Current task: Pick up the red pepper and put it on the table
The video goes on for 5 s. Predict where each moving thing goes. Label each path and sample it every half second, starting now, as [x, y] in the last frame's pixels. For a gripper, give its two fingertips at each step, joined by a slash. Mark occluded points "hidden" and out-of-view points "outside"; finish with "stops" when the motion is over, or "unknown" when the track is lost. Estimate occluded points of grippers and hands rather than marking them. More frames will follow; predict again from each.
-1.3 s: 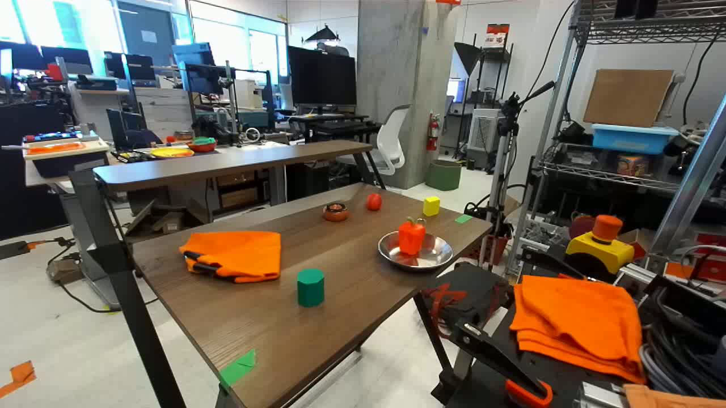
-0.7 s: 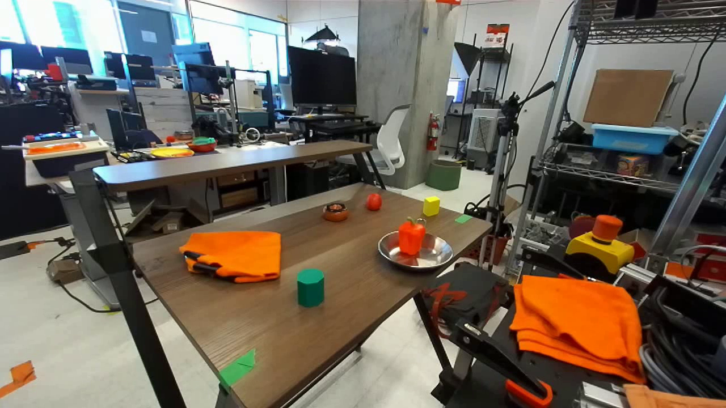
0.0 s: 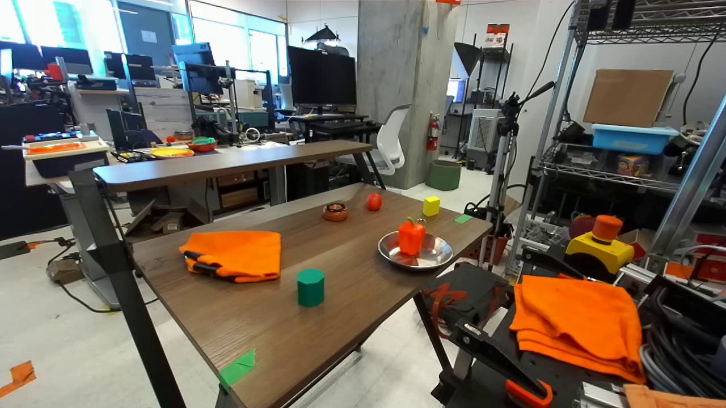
red bell pepper: [412, 238] [412, 238] [412, 238] [412, 238] [412, 238] [411, 237] [402, 219] [392, 200] [381, 186] [365, 183] [352, 183]
gripper: [621, 29]/[598, 31] [568, 73]/[540, 78] [500, 106]/[470, 109] [446, 148]/[415, 156] [433, 187]/[405, 201] [423, 207]/[396, 225] [416, 222]/[394, 239] [411, 228]/[397, 238] [381, 166]/[363, 170] [354, 140]/[335, 141] [359, 186]/[341, 189]

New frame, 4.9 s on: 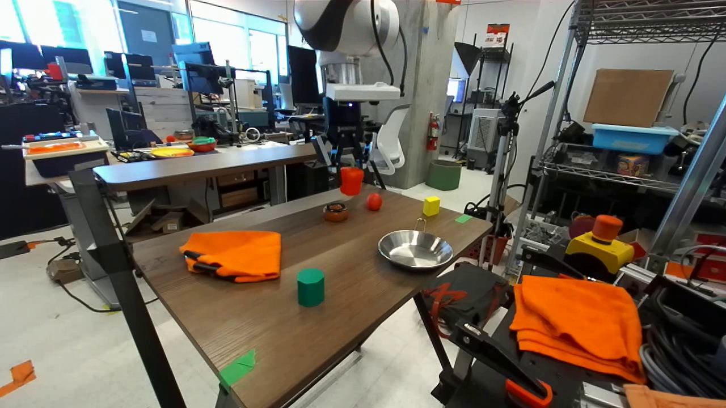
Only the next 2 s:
red bell pepper: [352, 180] [353, 205] [361, 219] [365, 224] [366, 227]
gripper: [359, 181]/[340, 184] [360, 205]/[342, 210] [370, 222]/[352, 228] [373, 209]/[341, 219] [397, 155]/[363, 162]

